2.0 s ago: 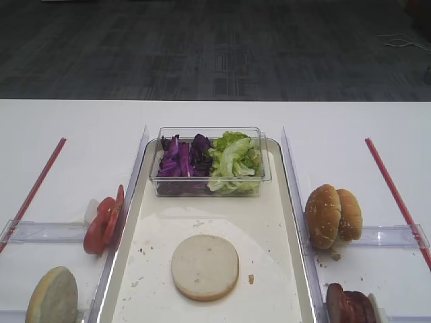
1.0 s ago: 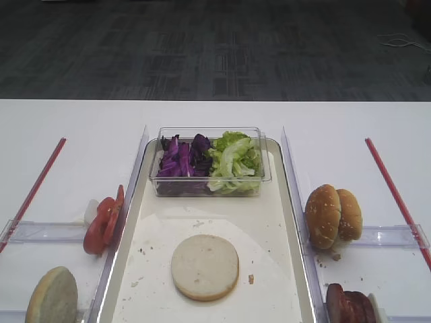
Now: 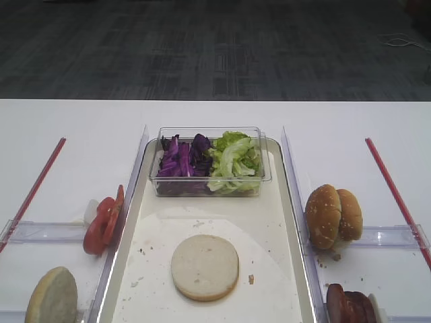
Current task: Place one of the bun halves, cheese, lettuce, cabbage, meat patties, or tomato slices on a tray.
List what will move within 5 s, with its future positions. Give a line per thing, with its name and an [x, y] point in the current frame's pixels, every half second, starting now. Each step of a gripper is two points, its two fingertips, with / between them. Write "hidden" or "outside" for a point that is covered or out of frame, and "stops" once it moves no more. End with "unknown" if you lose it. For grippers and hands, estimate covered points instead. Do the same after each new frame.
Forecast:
robot's right gripper: outside [426, 91]/outside [401, 95]/outside [340, 94]/[379, 101] [250, 108]/[284, 111] [213, 130]/[245, 132] [214, 147]/[245, 148] [214, 156]/[243, 158] [222, 166]/[242, 166] [230, 167]/[237, 167] [231, 156]/[238, 156]

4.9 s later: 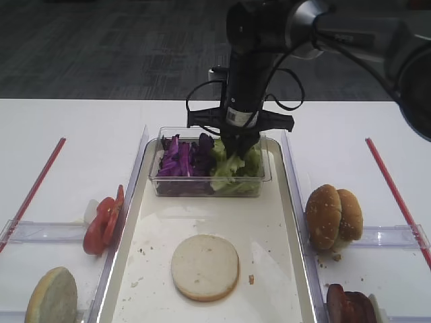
green lettuce leaf: [230, 160] [232, 157] [222, 142] [213, 126] [197, 127] [174, 146] [181, 190] [194, 227] [200, 248] [204, 262] [205, 267]
robot's right gripper: [231, 159]/[238, 159] [231, 155]/[237, 155] [231, 132]/[238, 132] [220, 115]/[227, 115] [183, 124]/[191, 124] [153, 133]/[161, 132] [171, 177]/[180, 175] [191, 235]/[199, 232] [197, 249]/[205, 246] [197, 258]/[205, 255] [197, 259]/[204, 257]

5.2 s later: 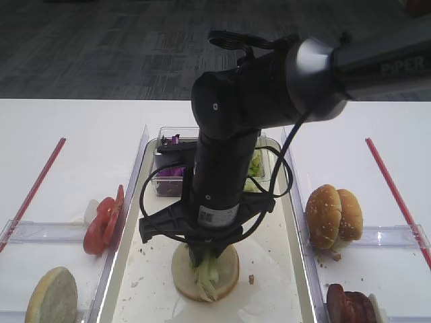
green lettuce leaf: [206, 267] [207, 260] [207, 257] stops
robot's right gripper: [193, 261]/[208, 256] [186, 272]/[226, 260] [180, 250]/[221, 238] [164, 152]/[206, 147] [190, 122]/[229, 121] [288, 84]/[324, 84] [363, 70]/[400, 71] [376, 71]/[416, 72] outside outside outside

